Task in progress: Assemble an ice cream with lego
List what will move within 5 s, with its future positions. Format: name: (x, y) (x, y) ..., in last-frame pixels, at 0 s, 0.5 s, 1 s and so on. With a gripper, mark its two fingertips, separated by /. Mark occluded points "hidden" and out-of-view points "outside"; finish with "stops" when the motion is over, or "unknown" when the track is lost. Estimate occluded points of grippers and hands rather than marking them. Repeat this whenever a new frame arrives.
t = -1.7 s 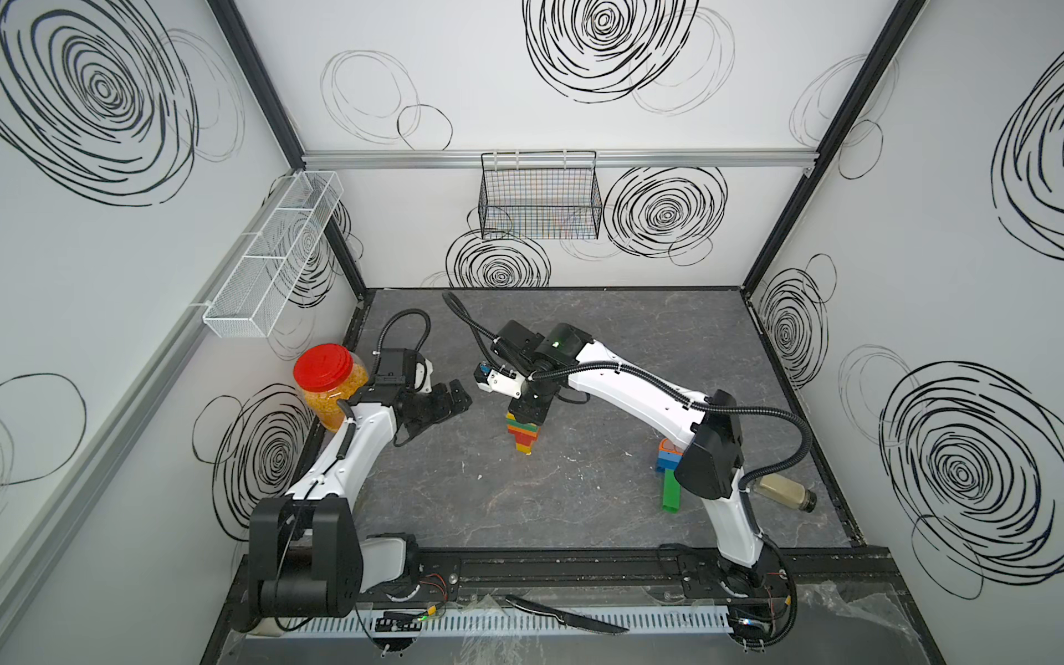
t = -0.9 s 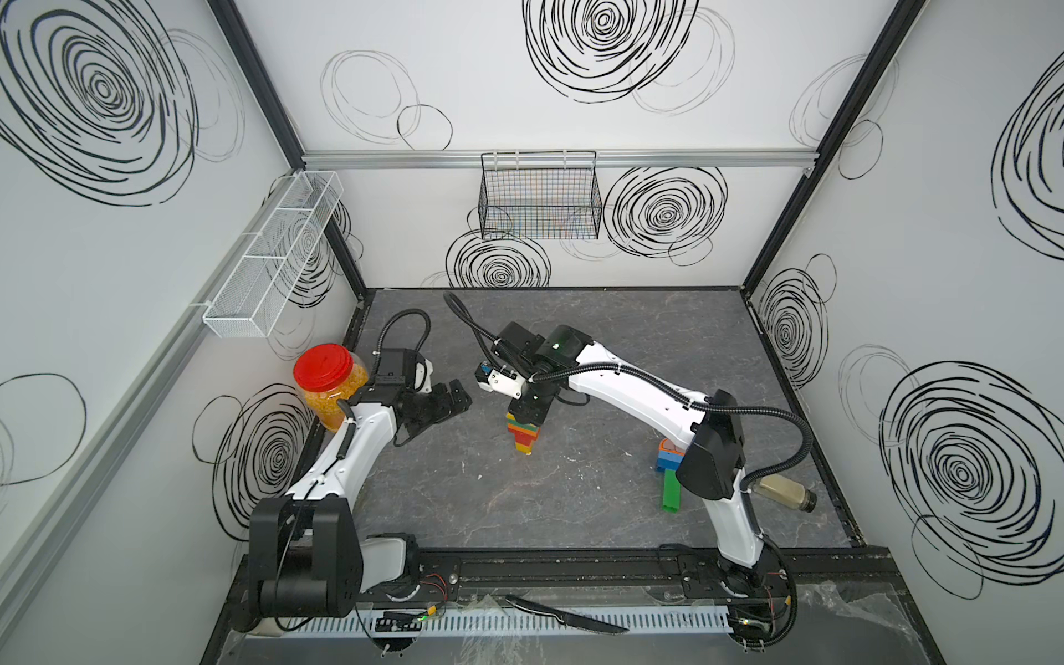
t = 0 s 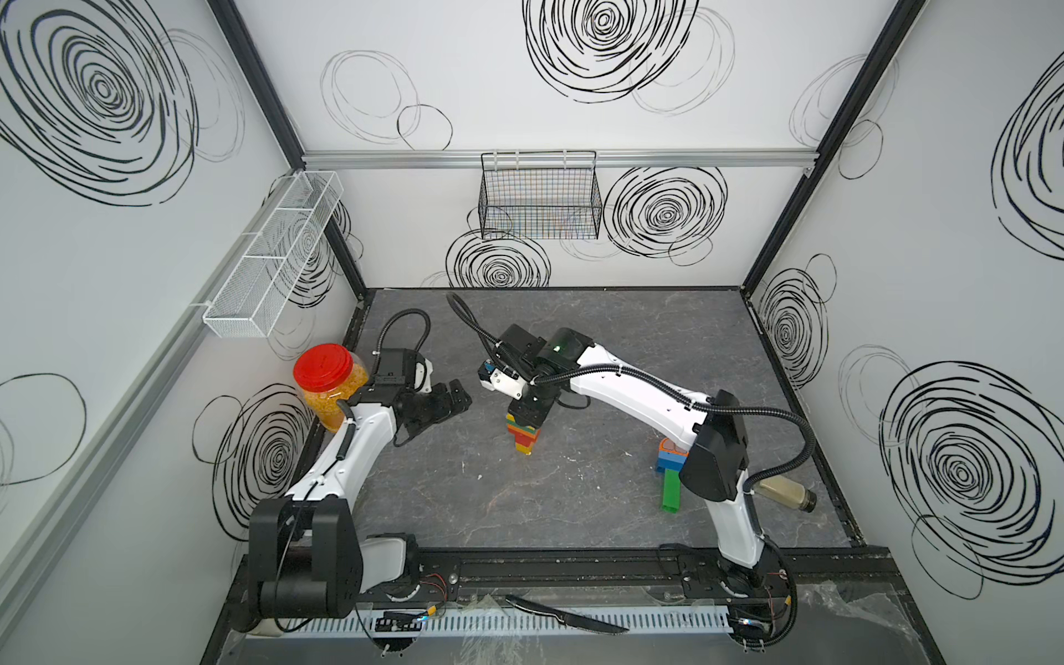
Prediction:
left gripper: (471, 402)/(457, 381) (471, 402)/(457, 381) (473, 405)/(460, 383) (495, 419)/(476, 402) (505, 417)/(481, 402) (512, 422)/(487, 406) (514, 422)/(490, 406) (514, 422)/(490, 407) (514, 422)/(491, 408) (509, 422)/(487, 409) (498, 422)/(475, 408)

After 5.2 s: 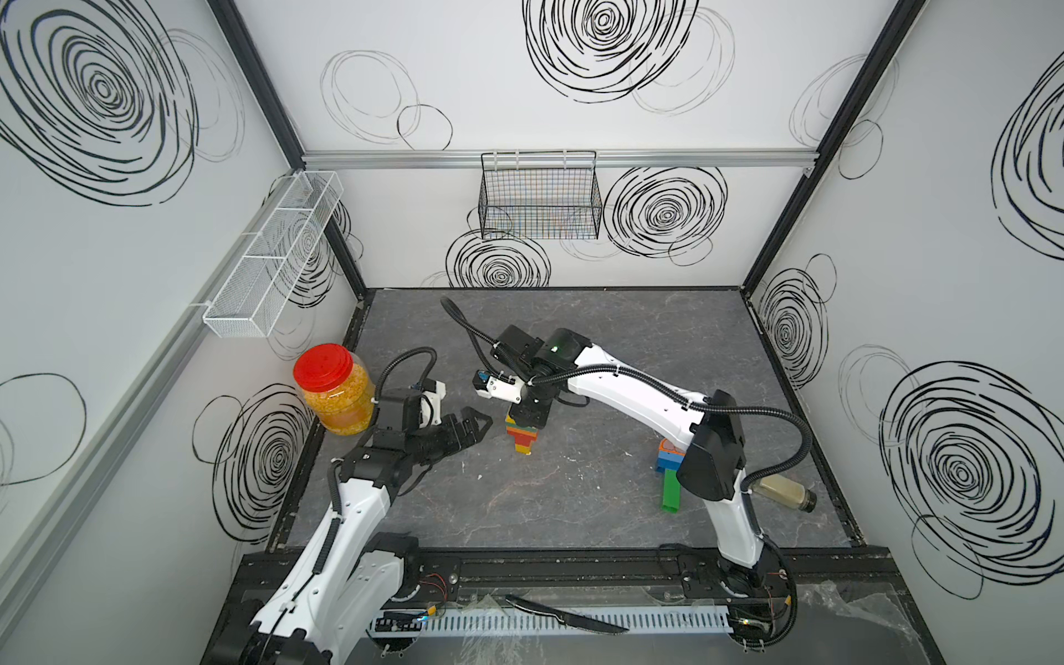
left gripper: (494, 422)/(471, 407) (492, 422)/(469, 407) (490, 422)/(468, 407) (488, 422)/(467, 407) (487, 423)/(465, 408) (487, 424)/(465, 409) (486, 423)/(465, 408) (479, 418)/(461, 403) (469, 415)/(454, 401) stops
right gripper: (524, 427)/(530, 414) (525, 430)/(532, 416) (526, 432)/(533, 419) (527, 435)/(534, 421) (530, 437)/(537, 422) (534, 437)/(541, 422) (537, 441)/(546, 425) (529, 455)/(546, 438) (509, 457)/(549, 437) (507, 445)/(571, 422) (504, 436)/(570, 420)

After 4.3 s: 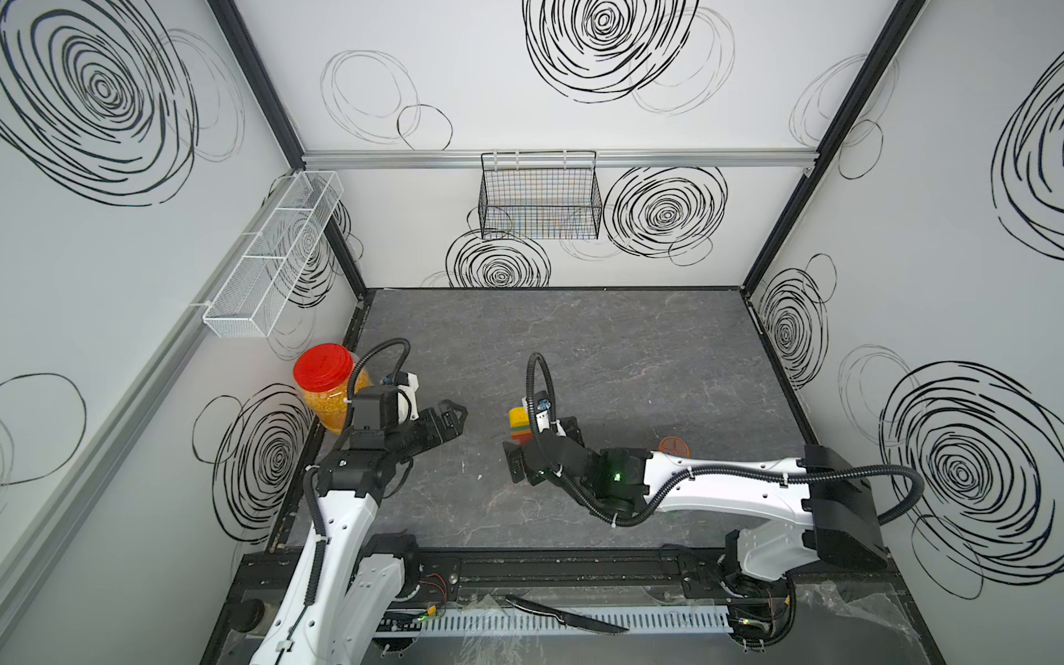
yellow rounded lego brick: (522, 419) (522, 419) (522, 419) (522, 419) (524, 417) (524, 415) (524, 405) (529, 391) (554, 398) hidden hidden
green, orange, red and yellow lego stack: (524, 434) (524, 434) hidden hidden hidden hidden hidden hidden (565, 436) (577, 451) (581, 470)
right gripper: (509, 449)/(572, 422) (504, 439)/(570, 421) (507, 433)/(570, 419) (510, 428)/(567, 418) (512, 427)/(564, 417) (512, 427)/(561, 417) (513, 421)/(558, 410) (519, 410)/(558, 398) (547, 418)/(581, 409) (560, 426)/(592, 418) (558, 442)/(595, 430)

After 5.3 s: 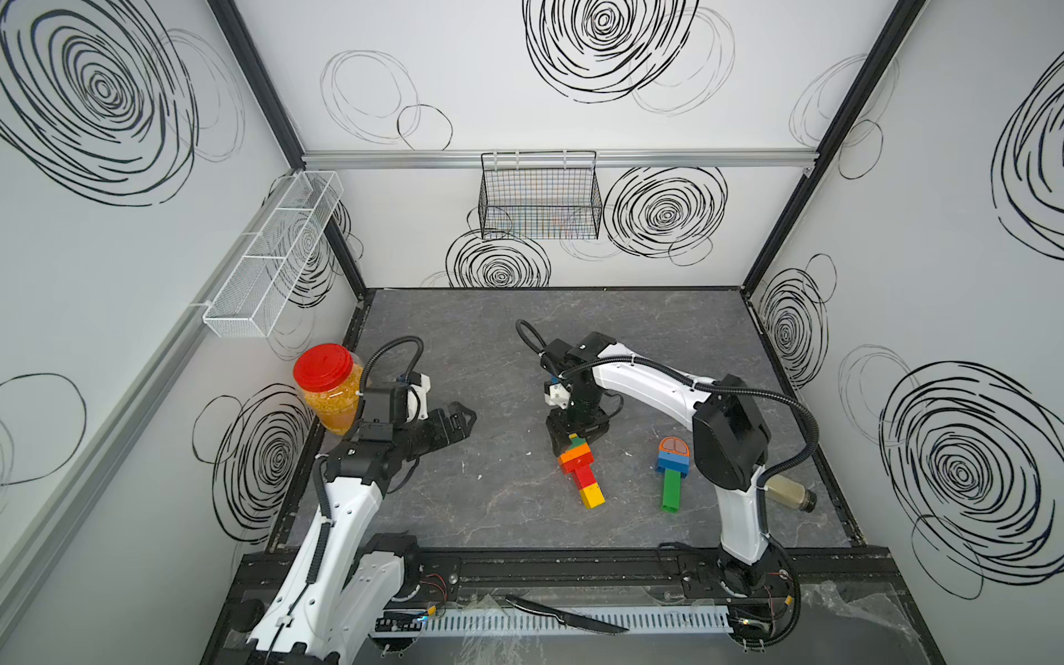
yellow rounded lego brick: (574, 439) (575, 447) (577, 452) (578, 456) (579, 459) (582, 457) (588, 453) stops
green, orange, red and yellow lego stack: (582, 474) (587, 480) (590, 484) (592, 487) stops
left gripper: (476, 416)/(459, 402) (477, 416)/(460, 402) (477, 416)/(460, 402) (477, 416)/(460, 402) (477, 416)/(460, 402) (477, 416)/(460, 402) (478, 415)/(463, 401) (474, 409)/(465, 390) (462, 400)/(456, 376) (455, 398)/(446, 373) (451, 400)/(443, 375)
right gripper: (557, 446)/(595, 432) (559, 456)/(597, 439) (560, 461)/(598, 444) (562, 464)/(600, 447) (562, 465)/(602, 448) (561, 461)/(613, 441) (564, 452)/(622, 432) (582, 429)/(616, 407) (622, 405)/(619, 378) (664, 398)/(662, 371) (674, 407)/(674, 380)

